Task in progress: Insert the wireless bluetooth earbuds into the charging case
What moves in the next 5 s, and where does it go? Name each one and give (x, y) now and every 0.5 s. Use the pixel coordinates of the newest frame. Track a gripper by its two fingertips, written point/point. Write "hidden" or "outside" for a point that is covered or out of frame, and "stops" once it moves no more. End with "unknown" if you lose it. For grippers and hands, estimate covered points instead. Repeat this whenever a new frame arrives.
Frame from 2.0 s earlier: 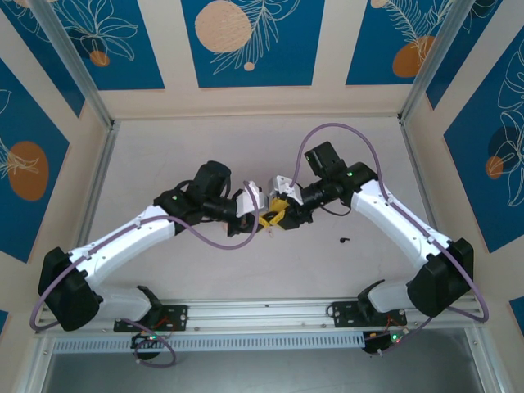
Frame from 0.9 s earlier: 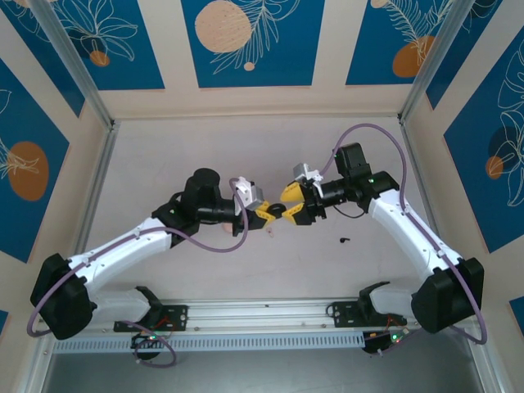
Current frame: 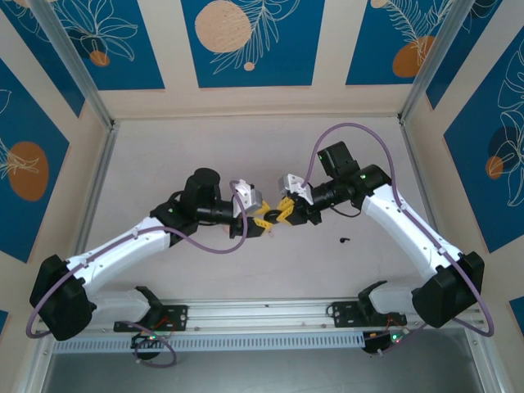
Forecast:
black charging case: (273, 216) (272, 216) (273, 212) (272, 209) (270, 209) (269, 208) (268, 208) (266, 209) stops
robot's left gripper: (270, 211)/(271, 224) (269, 215)/(270, 223) (270, 215)/(270, 219) (270, 211)/(271, 216) (266, 213)/(267, 217) (265, 211)/(267, 215) (263, 212)/(265, 215) stops
robot's right gripper: (279, 218)/(278, 214) (278, 218)/(277, 214) (279, 214)/(278, 201) (283, 196)/(285, 185) (294, 174)/(301, 171) (300, 186)/(310, 188) (297, 192)/(306, 193) (300, 203)/(310, 204) (304, 209)/(314, 210) (303, 198)/(315, 199) (304, 206)/(316, 207)

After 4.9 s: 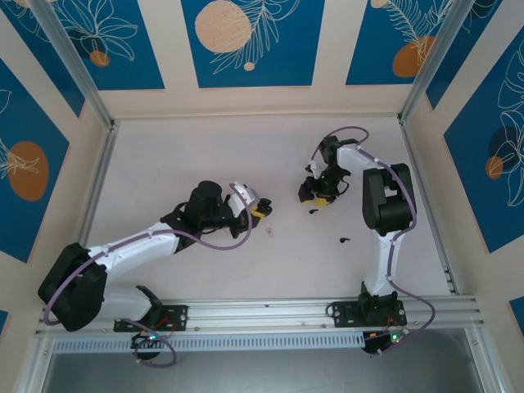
black charging case: (264, 207) (263, 206) (261, 207) (260, 207) (260, 208) (259, 209) (258, 210) (257, 210) (253, 208) stops
black earbud: (313, 211) (313, 211) (311, 213) (308, 214) (308, 214) (308, 215) (308, 217) (306, 222) (297, 234) stops
robot's left gripper: (260, 211)/(262, 214) (259, 210)/(261, 214) (258, 211)/(260, 214) (256, 211)/(259, 214) (256, 212)/(258, 215) (256, 212)/(258, 216) (255, 213)/(257, 217) (254, 213)/(256, 217) (249, 213)/(251, 216) stops
robot's right gripper: (303, 203)/(315, 204) (305, 209)/(316, 210) (302, 216)/(313, 216) (304, 208)/(315, 210) (305, 210)/(314, 212) (306, 212)/(313, 213) (309, 213)/(313, 214) (305, 221)/(309, 220) (297, 234)/(301, 231) (294, 231)/(301, 225) (299, 222)/(307, 226)

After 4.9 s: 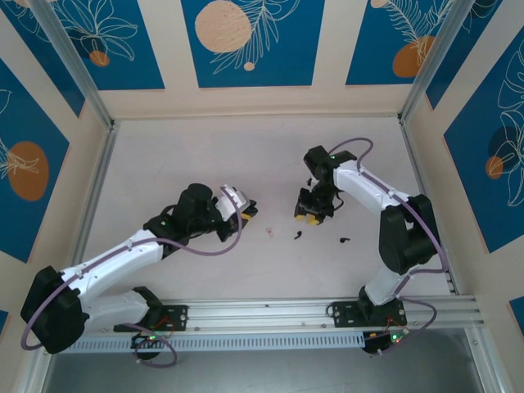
black charging case: (250, 209) (251, 208) (250, 210) (253, 213) (262, 219) (270, 218) (272, 214) (271, 213) (271, 212) stops
robot's left gripper: (246, 212)/(248, 216) (247, 211)/(249, 215) (246, 213)/(248, 217) (248, 215)/(250, 218) (258, 224)/(260, 227) (268, 223)/(269, 226) (271, 217)/(273, 220) (271, 216)/(272, 219) (270, 215)/(272, 218) (269, 214)/(271, 217) (266, 213)/(268, 216)
robot's right gripper: (299, 219)/(308, 222) (298, 231)/(305, 235) (297, 233)/(302, 236) (299, 230)/(302, 231) (293, 210)/(296, 210) (283, 207)/(286, 206) (277, 209)/(280, 208) (276, 208)/(278, 207) (275, 208)/(278, 207) (274, 208)/(277, 207) (271, 211)/(274, 210)

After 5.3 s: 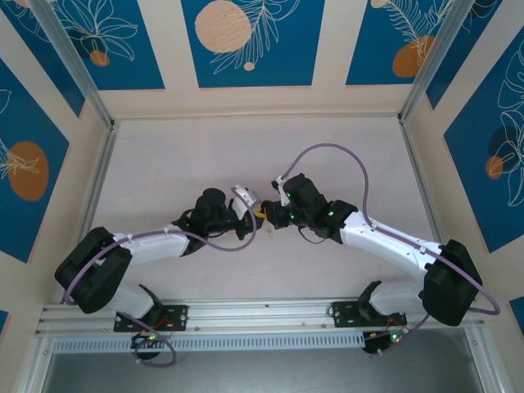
robot's right gripper: (268, 211)/(271, 210) (269, 208)/(272, 208) (269, 208)/(272, 208) (268, 206)/(274, 208) (271, 199)/(280, 202) (291, 196)/(298, 199) (336, 222)/(346, 229) (337, 228)/(348, 235) (334, 237)/(343, 242) (334, 232)/(346, 237) (335, 236)/(348, 241)

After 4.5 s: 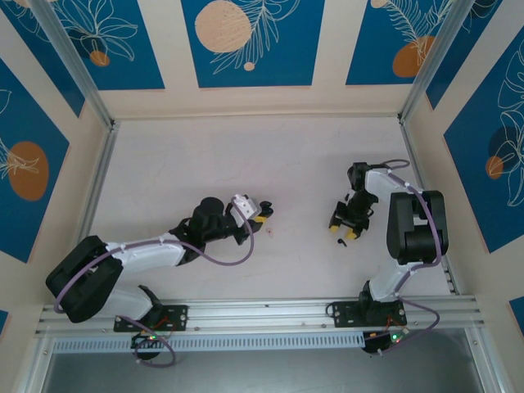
black charging case: (265, 210) (265, 210) (264, 210) (263, 210) (263, 211) (264, 212) (270, 220) (273, 219) (273, 217) stops
black earbud: (267, 213) (266, 213) (266, 213) (265, 213) (264, 214) (265, 215) (271, 223) (275, 222) hidden hidden hidden
black earbud: (341, 242) (339, 242) (337, 241) (336, 241) (336, 241) (332, 237) (304, 224) hidden hidden hidden hidden
robot's left gripper: (263, 214)/(265, 218) (262, 214)/(264, 218) (261, 214)/(264, 218) (261, 214)/(263, 218) (260, 216)/(262, 219) (261, 217)/(263, 220) (268, 226)/(270, 229) (272, 223)/(274, 226) (273, 221)/(275, 224) stops
robot's right gripper: (334, 232)/(346, 237) (335, 236)/(348, 241) (330, 240)/(339, 244) (333, 238)/(341, 241) (333, 238)/(339, 240) (330, 234)/(334, 235) (303, 219)/(307, 219) (283, 211)/(287, 211) (278, 211)/(281, 210) stops

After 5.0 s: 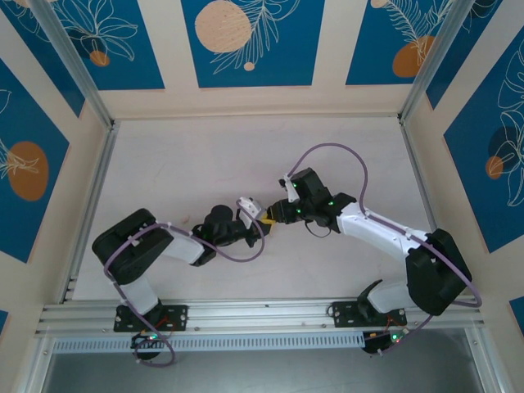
black charging case: (272, 214) (270, 212) (269, 210) (258, 207) (245, 206) (240, 206) (238, 207) (237, 208) (237, 208) (242, 211) (247, 215)
black earbud: hidden hidden (270, 213) (259, 210) (247, 209) (242, 210) (240, 210) (239, 211) (238, 211) (243, 215) (249, 218)
robot's left gripper: (272, 218)/(274, 221) (272, 216)/(274, 219) (271, 214)/(273, 218) (257, 211)/(260, 214) (241, 210)/(244, 213) (238, 210)/(241, 213) (236, 211)/(239, 213) (235, 212)/(239, 215) (234, 212)/(238, 215) (234, 213)/(237, 216) (243, 220)/(246, 223)
robot's right gripper: (274, 211)/(282, 209) (273, 208)/(282, 206) (279, 203)/(288, 202) (284, 205)/(294, 208) (270, 225)/(280, 230) (266, 221)/(275, 225) (262, 213)/(271, 216) (260, 217)/(270, 217) (263, 219)/(271, 218) (266, 218)/(271, 217) (269, 200)/(273, 200)

